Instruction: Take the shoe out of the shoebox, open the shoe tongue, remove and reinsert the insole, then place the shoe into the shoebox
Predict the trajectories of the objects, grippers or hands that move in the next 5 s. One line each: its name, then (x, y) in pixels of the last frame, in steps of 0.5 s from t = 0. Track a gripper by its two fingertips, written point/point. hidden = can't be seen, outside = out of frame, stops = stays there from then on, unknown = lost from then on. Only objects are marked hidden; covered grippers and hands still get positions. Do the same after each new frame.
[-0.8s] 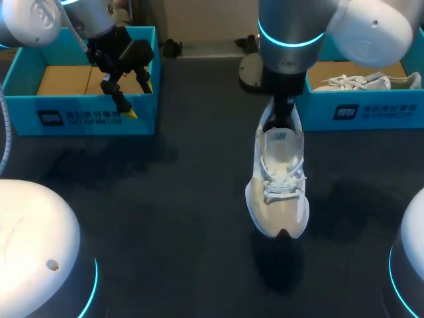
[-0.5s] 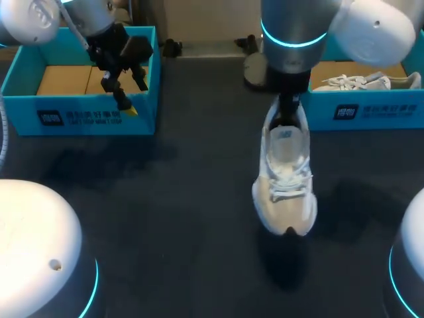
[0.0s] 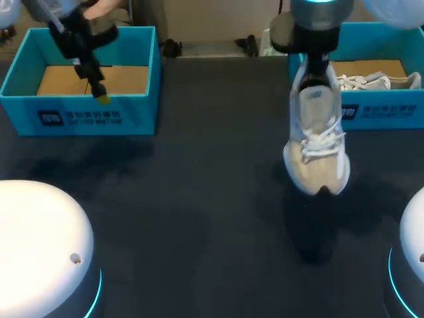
white sneaker: (317, 129) (346, 87) (355, 71) (363, 54) (387, 25) (388, 19) (385, 20) (381, 16) (378, 15) (375, 18) (372, 19)
robot's left gripper: (100, 82)/(106, 102) (40, 81)/(61, 96) (13, 87)/(46, 91) (12, 88)/(49, 88) stops
robot's right gripper: (317, 72)/(317, 67) (340, 36)/(340, 31) (349, 18)/(349, 14) (368, 6)/(369, 2) outside outside outside outside outside outside outside

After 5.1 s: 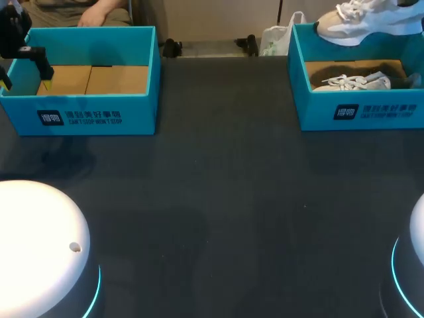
white sneaker: (371, 19) (369, 24) (367, 31) (366, 38) (363, 44) (359, 51) (356, 55) (354, 59) stops
robot's right gripper: outside (423, 15)/outside (422, 28)/outside (417, 32)/(421, 31) (410, 37)/(415, 35) (407, 46)/(411, 45) (402, 53)/(406, 52) (398, 57)/(402, 56) (396, 64)/(400, 63) (386, 62)/(408, 58) (383, 42)/(414, 40)

